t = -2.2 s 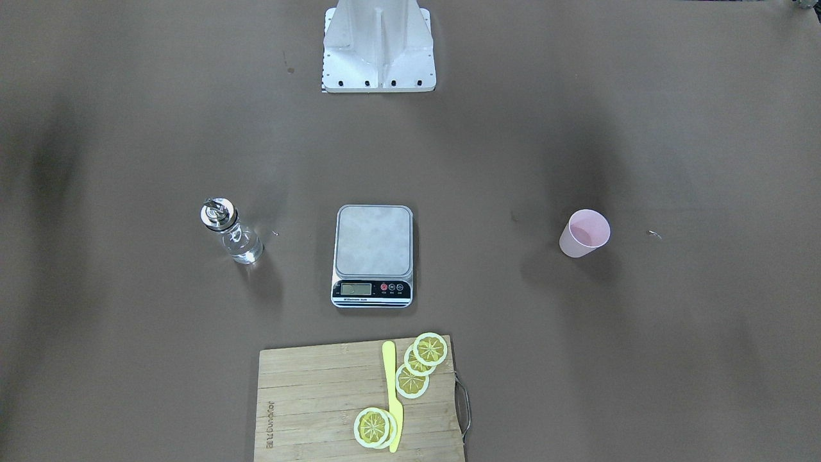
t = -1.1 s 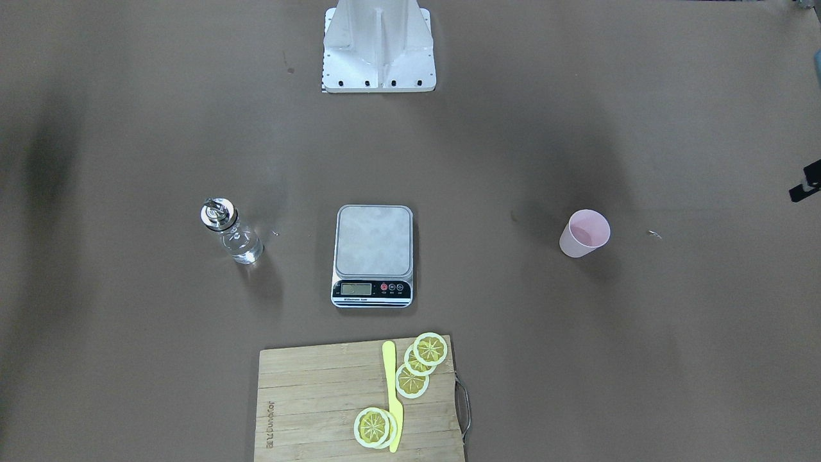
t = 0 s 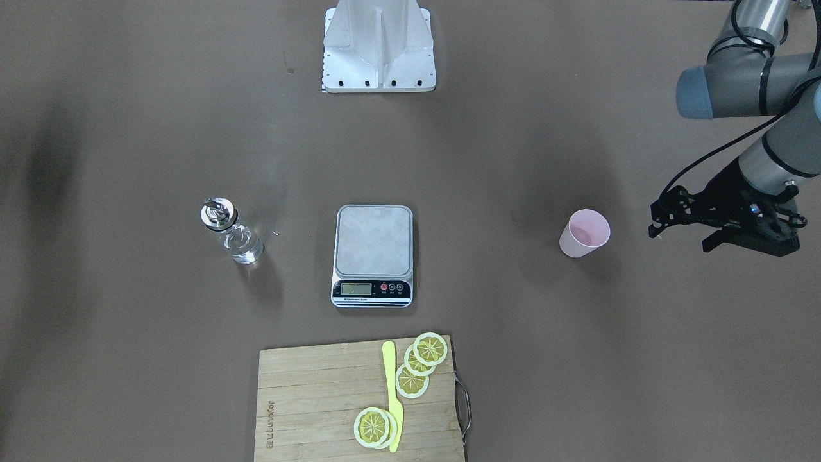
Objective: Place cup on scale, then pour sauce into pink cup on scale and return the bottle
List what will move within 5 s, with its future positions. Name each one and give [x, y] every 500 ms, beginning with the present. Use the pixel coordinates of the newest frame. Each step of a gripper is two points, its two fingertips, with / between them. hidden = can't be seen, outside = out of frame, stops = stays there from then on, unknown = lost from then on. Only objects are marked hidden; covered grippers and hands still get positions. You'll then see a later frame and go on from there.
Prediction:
pink cup: [585, 234] [585, 234] [585, 234] [585, 234] [585, 234] [585, 234] [585, 234] [561, 229] [534, 224] [506, 219] [440, 209]
robot's left gripper: [702, 248]/[652, 234] [662, 241]/[615, 229] [647, 236]/[602, 226] [632, 233]/[598, 227] [620, 231]/[593, 227] [615, 233]/[592, 229] [609, 232]/[592, 229] [599, 230]/[598, 230] [583, 233]/[582, 233] [537, 217]/[536, 217] [459, 198]/[458, 198]

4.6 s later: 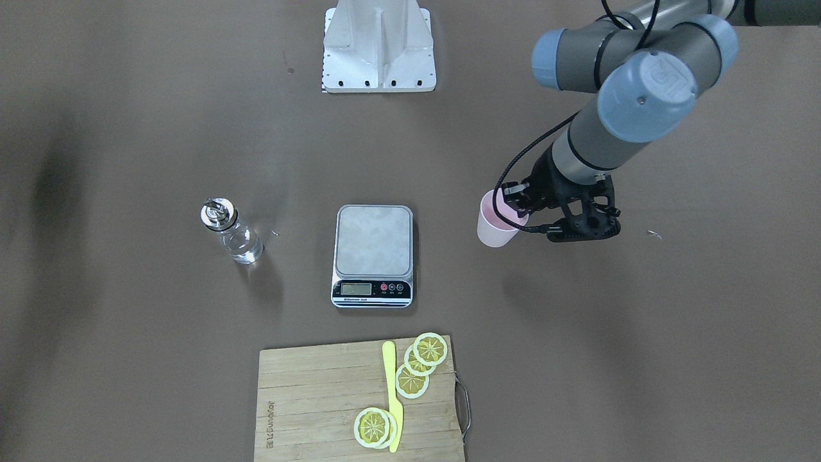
pink cup: [500, 218] [424, 207] [403, 210] [390, 216] [376, 222] stops
robot's left gripper: [522, 213]/[521, 213] [445, 197]/[443, 197] [406, 200]/[405, 200] [397, 216]/[396, 216] [393, 215]/[392, 215] [390, 216]/[388, 216] [429, 214]/[383, 218] [521, 217]/[471, 216] [609, 226]/[555, 221] [639, 230]/[584, 224] [648, 231]/[594, 225]
robot's right gripper: outside outside outside outside outside outside outside [55, 218]/outside [72, 193]/[14, 222] [113, 186]/[59, 217] [177, 185]/[126, 213]

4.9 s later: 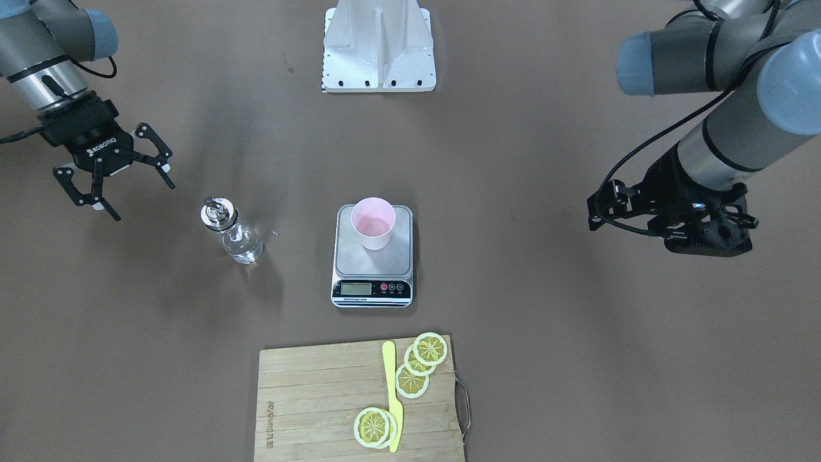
robot's right gripper: [169, 188]/[117, 217] [187, 169]/[141, 196] [214, 166]/[171, 192] [230, 170]/[184, 197] [230, 177]/[184, 203] [236, 195]/[191, 222] [245, 198]/[200, 223] [256, 197]/[211, 221] [249, 199]/[204, 223] [248, 204]/[203, 227] [252, 211]/[207, 233]

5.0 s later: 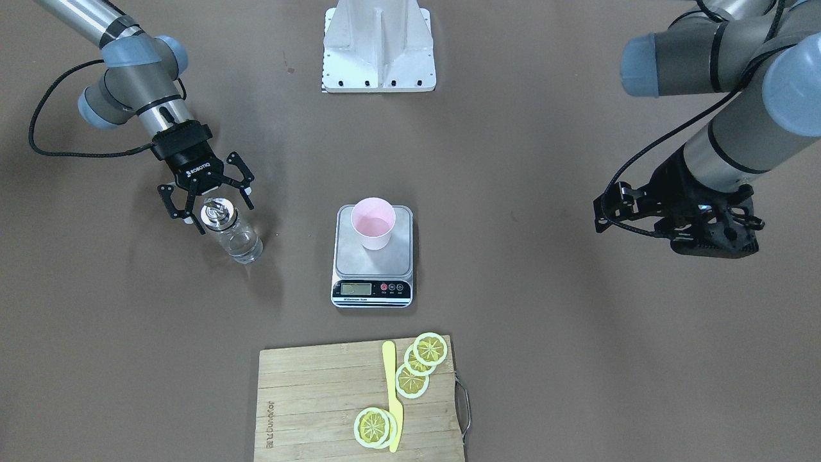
robot's right gripper: [252, 211]/[207, 234] [253, 215]/[209, 238] [255, 216]/[211, 239] [256, 217]/[211, 241] [258, 223]/[213, 247] [264, 227]/[219, 250] [259, 233]/[215, 255] [256, 239]/[222, 256] [255, 240]/[224, 257] [254, 241]/[222, 258] [259, 232]/[225, 249]

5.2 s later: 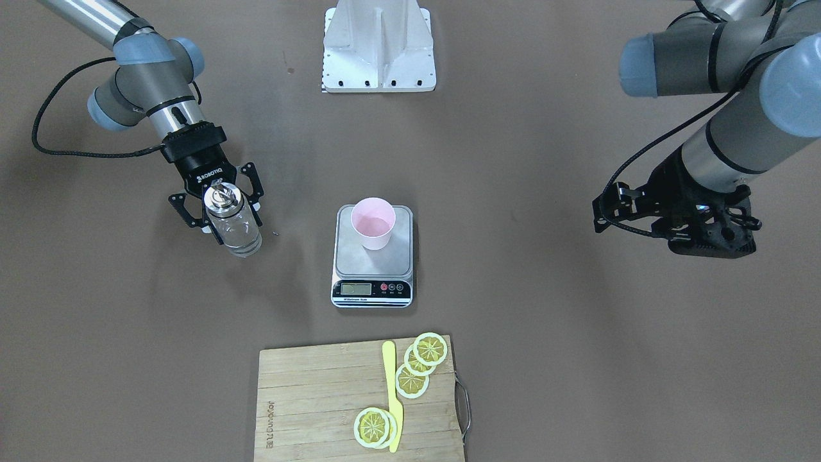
glass bottle with metal spout: [233, 221] [236, 213] [239, 206] [241, 198] [246, 197] [251, 197] [260, 207] [271, 221] [277, 218] [283, 216] [286, 206]
robot's left gripper: [651, 232]/[598, 227] [659, 232]/[606, 224] [708, 234]/[653, 221] [774, 230]/[719, 211] [812, 223]/[757, 202] [816, 220]/[761, 199] outside/[768, 195] outside/[795, 197] outside/[803, 203] stops
robot's right gripper: [259, 228]/[224, 244] [251, 211]/[213, 224] [242, 204]/[204, 215] [243, 208]/[208, 216] [239, 203]/[210, 207] [236, 203]/[212, 206] [246, 218]/[227, 221] [251, 227]/[237, 231] [254, 225]/[244, 229] [262, 219]/[253, 222] [260, 209]/[250, 210]

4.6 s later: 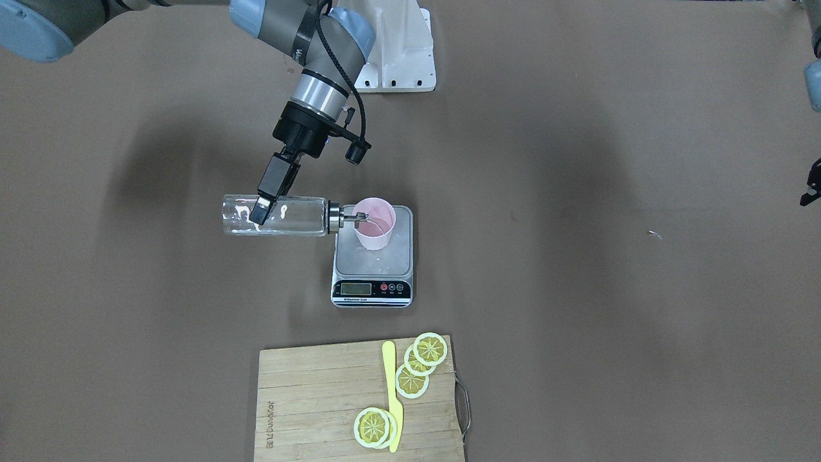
glass bottle with metal spout: [285, 216] [287, 203] [288, 190] [283, 185] [276, 181] [269, 177] [258, 174] [234, 187] [215, 197] [203, 204] [195, 210]
robot's left gripper: outside/[804, 203] outside/[805, 202] outside/[809, 202] outside/[817, 203] outside/[819, 203] outside/[819, 201] outside/[820, 200] outside stops
robot's right gripper: [263, 218]/[255, 221] [259, 205]/[248, 205] [265, 196]/[249, 196] [287, 191]/[258, 195] [278, 185]/[244, 191] [275, 186]/[238, 195] [276, 183]/[236, 194] [261, 200]/[222, 214] [237, 199]/[199, 213] [230, 206]/[192, 220] [224, 219]/[188, 233]

